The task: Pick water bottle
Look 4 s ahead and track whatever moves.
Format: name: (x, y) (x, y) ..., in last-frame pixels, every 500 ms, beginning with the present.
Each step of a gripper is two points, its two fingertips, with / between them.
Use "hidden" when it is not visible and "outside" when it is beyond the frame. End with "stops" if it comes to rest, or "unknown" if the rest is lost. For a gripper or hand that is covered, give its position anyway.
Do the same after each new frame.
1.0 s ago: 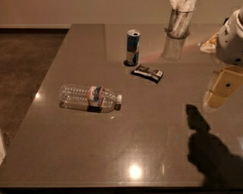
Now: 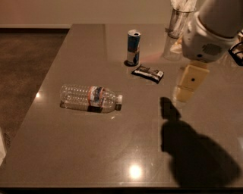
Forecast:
clear plastic water bottle: (90, 97) (90, 97) (90, 97) (90, 97) (90, 97) (91, 95) (92, 94) (93, 91) (94, 84)
robot gripper: (178, 104)/(181, 75) (146, 104)/(150, 75) (120, 105)/(123, 76) (108, 110)/(112, 81) (96, 115)/(100, 86) (97, 111)/(100, 88) (98, 107)/(100, 90) (100, 102)/(101, 88) (103, 94)/(104, 80)

